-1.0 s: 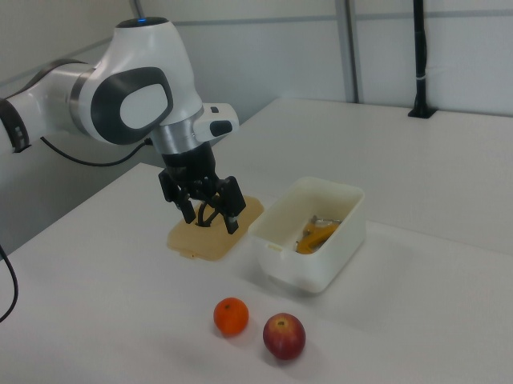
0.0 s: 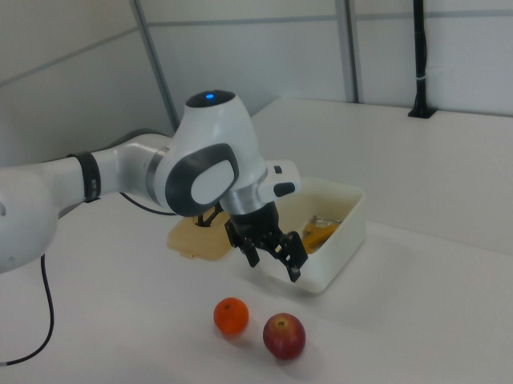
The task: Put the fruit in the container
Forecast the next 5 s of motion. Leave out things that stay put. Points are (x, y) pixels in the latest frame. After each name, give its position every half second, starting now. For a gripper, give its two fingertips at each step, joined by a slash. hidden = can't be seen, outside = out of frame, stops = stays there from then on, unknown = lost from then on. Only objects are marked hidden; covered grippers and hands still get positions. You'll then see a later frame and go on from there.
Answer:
red apple: (285, 336) (285, 336) (285, 327) (286, 319) (287, 310) (294, 291) (301, 272) (307, 258) stops
gripper: (295, 277)/(258, 264) (297, 312)/(260, 299) (303, 339)/(265, 327) (298, 344)/(264, 335) (301, 322)/(268, 314) (292, 239)/(260, 227) (304, 223)/(272, 209) (281, 242)/(248, 230) (252, 283)/(218, 276) (244, 319)/(210, 313) (244, 321)/(210, 317)

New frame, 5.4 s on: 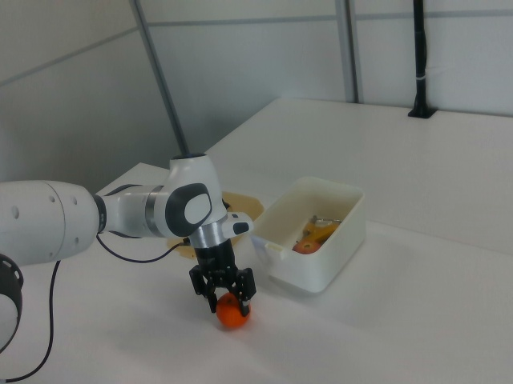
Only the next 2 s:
orange: (233, 310) (250, 268) (267, 225) (276, 221) (278, 246)
gripper: (245, 315)/(217, 312) (248, 263)/(220, 260) (276, 217)/(250, 209) (289, 223)/(259, 212) (282, 222)/(247, 214)

